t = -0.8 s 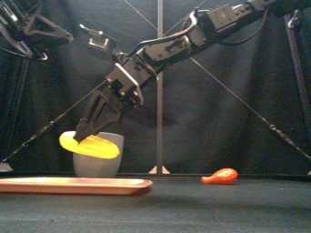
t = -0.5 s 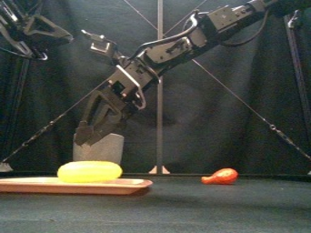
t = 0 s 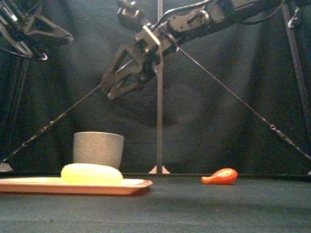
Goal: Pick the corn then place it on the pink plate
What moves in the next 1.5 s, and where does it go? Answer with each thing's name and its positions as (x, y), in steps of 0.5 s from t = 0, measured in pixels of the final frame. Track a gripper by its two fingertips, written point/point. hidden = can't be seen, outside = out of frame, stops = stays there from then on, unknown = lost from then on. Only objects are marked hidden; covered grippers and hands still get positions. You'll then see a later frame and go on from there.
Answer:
left gripper: (72, 37)/(71, 40) (72, 36)/(71, 38) (74, 32)/(73, 35) (75, 29)/(74, 31)
right gripper: (104, 90)/(110, 98) (164, 26)/(162, 45) (217, 11)/(216, 17) (232, 11)/(233, 13)

